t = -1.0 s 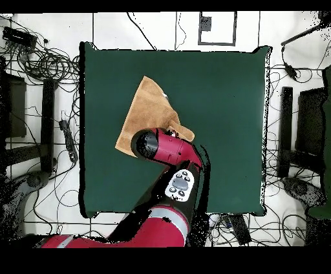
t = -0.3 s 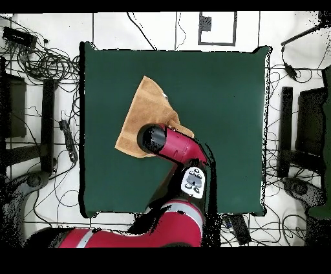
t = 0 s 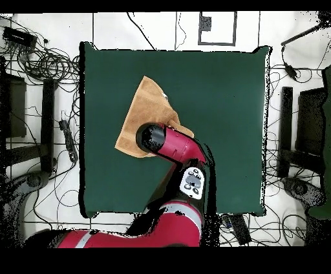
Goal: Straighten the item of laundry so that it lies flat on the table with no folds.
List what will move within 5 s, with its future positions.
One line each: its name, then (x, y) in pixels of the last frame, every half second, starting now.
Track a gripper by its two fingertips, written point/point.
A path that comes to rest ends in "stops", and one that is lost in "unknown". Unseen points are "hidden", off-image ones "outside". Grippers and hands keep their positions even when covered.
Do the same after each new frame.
gripper: (161, 131)/(170, 132) (156, 127)/(166, 128) (151, 124)/(161, 125) (153, 122)/(163, 124) (155, 123)/(165, 125) (157, 124)/(167, 125) (162, 123)/(172, 125) (185, 123)/(195, 125) (191, 123)/(200, 125) (192, 120)/(201, 123) (193, 118)/(203, 121)

